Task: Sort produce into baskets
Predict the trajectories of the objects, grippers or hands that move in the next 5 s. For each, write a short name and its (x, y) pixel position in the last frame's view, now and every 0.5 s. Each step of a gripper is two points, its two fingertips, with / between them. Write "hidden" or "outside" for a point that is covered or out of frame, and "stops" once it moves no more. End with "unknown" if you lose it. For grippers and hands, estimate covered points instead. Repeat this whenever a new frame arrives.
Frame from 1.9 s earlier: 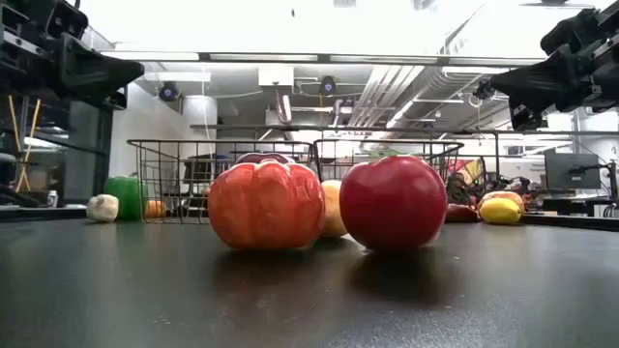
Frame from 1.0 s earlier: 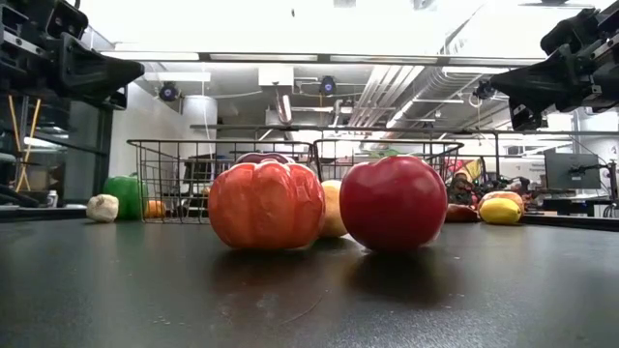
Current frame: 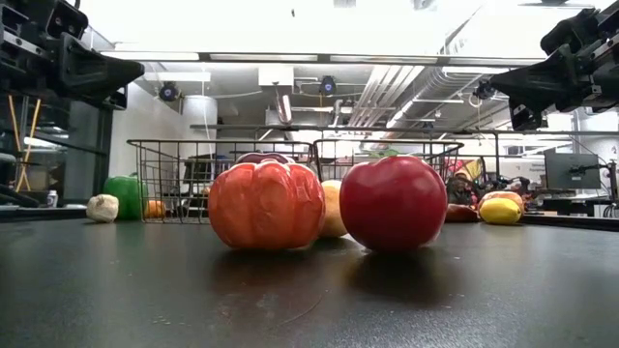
robot's left gripper: (143, 72)/(143, 72) (143, 72)/(143, 72) (143, 72)/(143, 72) (143, 72)/(143, 72) (143, 72)/(143, 72) (143, 72)/(143, 72) (142, 27)/(141, 27) outside outside (296, 27)/outside (297, 126)/(265, 118)

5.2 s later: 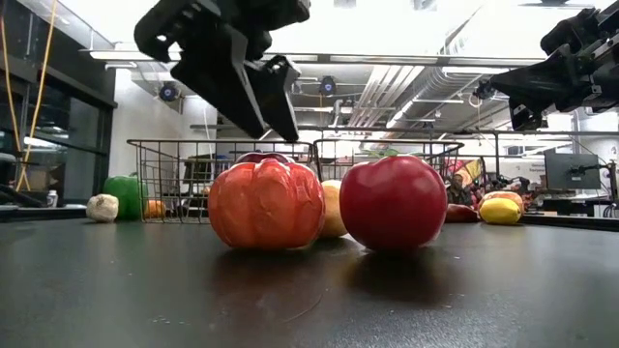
purple onion: (264, 189) (264, 189) (264, 189) (264, 189) (264, 189) hidden (276, 124) (333, 15) (357, 78) (358, 83) hidden
robot's left gripper: (292, 141)/(262, 136) (292, 120)/(268, 117) (286, 129)/(264, 123) (290, 132)/(263, 126) (290, 161)/(259, 158) (281, 200)/(247, 207) (287, 136)/(269, 132) (331, 29)/(344, 15) (351, 81)/(369, 73) (351, 82)/(372, 74) (312, 32)/(329, 4)

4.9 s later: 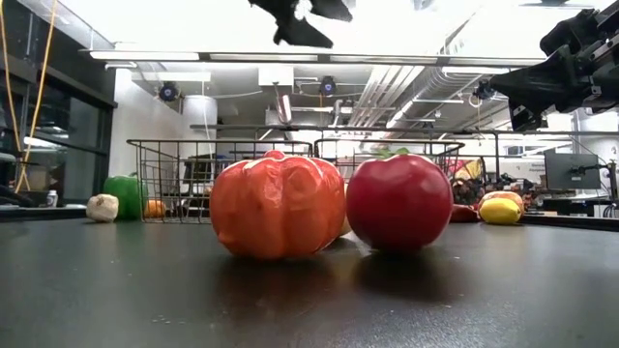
robot's left gripper: (330, 46)/(350, 25) outside (227, 11)/outside outside outside outside outside outside outside outside (213, 7)/outside
robot's right gripper: (491, 86)/(491, 86) (478, 64)/(478, 64) outside outside outside/(605, 33) outside outside outside outside outside (494, 11)/(511, 45)

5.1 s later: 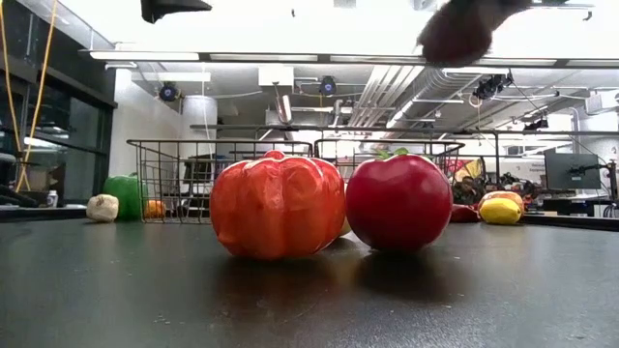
dark red pomegranate: (456, 35) (394, 96) (384, 98) hidden hidden hidden hidden hidden hidden hidden hidden
red chili pepper with green stem: (458, 214) (458, 214) (458, 214) (458, 214) (458, 214) (458, 214) (458, 214) (458, 214) (458, 214) (457, 213) (445, 139)
robot's left gripper: (214, 10)/outside (241, 7)/outside (264, 4)/outside (264, 30)/outside (261, 56)/(264, 17) (264, 74)/(272, 42) (262, 79)/(272, 50) (261, 85)/(273, 57) (263, 85)/(274, 55) (268, 82)/(278, 50) (274, 29)/outside
robot's right gripper: (436, 33)/(457, 56) (379, 101)/(408, 105) (367, 117)/(389, 125) (352, 107)/(374, 118) (416, 125)/(451, 123) (436, 179)/(476, 183) (436, 195)/(471, 205) (447, 208)/(475, 218) (450, 210)/(476, 220) (452, 212)/(459, 214) (433, 135)/(438, 139)

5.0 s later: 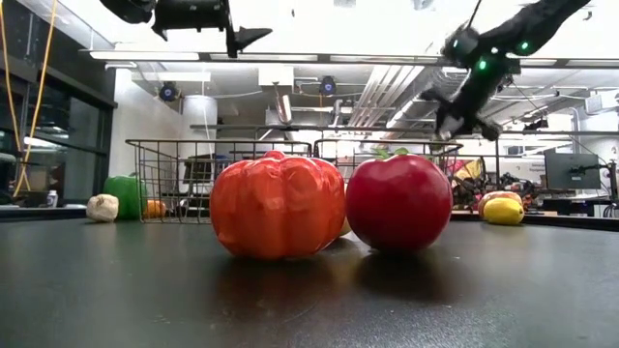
red chili pepper with green stem: (445, 139) (373, 112) (302, 86) (272, 90) hidden hidden hidden hidden hidden hidden hidden
robot's left gripper: (274, 29)/outside (270, 23)/outside (268, 26)/outside (270, 23)/outside (252, 13)/outside (104, 81)/(106, 39) outside outside outside outside outside
robot's right gripper: (433, 135)/(438, 139) (351, 85)/(354, 91) (295, 75)/(298, 83) (262, 72)/(270, 95) (297, 63)/(307, 83) (289, 23)/(304, 48) (359, 23)/(370, 40) (392, 29)/(404, 52) (408, 44)/(424, 75) stops

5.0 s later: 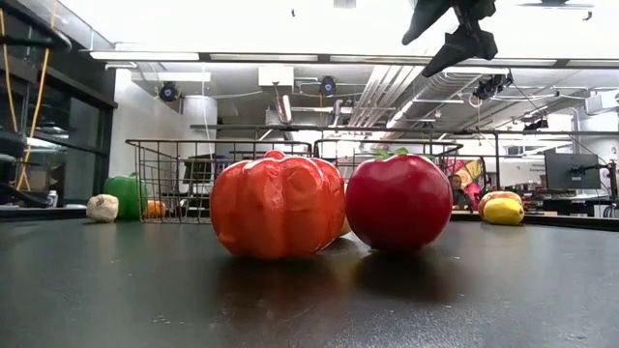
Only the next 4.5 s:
long dark red sweet potato: hidden hidden hidden (14, 220) (17, 222) (17, 222) (17, 222) (17, 222) (50, 219) (62, 218)
robot's left gripper: outside outside outside (48, 205)/(45, 205) (114, 167)/(114, 167) (85, 135)/(75, 132) (91, 145)/outside (76, 215)/outside (97, 189)/(54, 186) (220, 42)/(221, 39)
robot's right gripper: (403, 46)/(423, 76) (403, 47)/(423, 76) (406, 52)/(426, 79) (402, 50)/(421, 77) (395, 45)/(415, 72) (394, 44)/(414, 71) (394, 44)/(413, 71) (394, 44)/(413, 71) (397, 47)/(414, 71) (391, 44)/(408, 66)

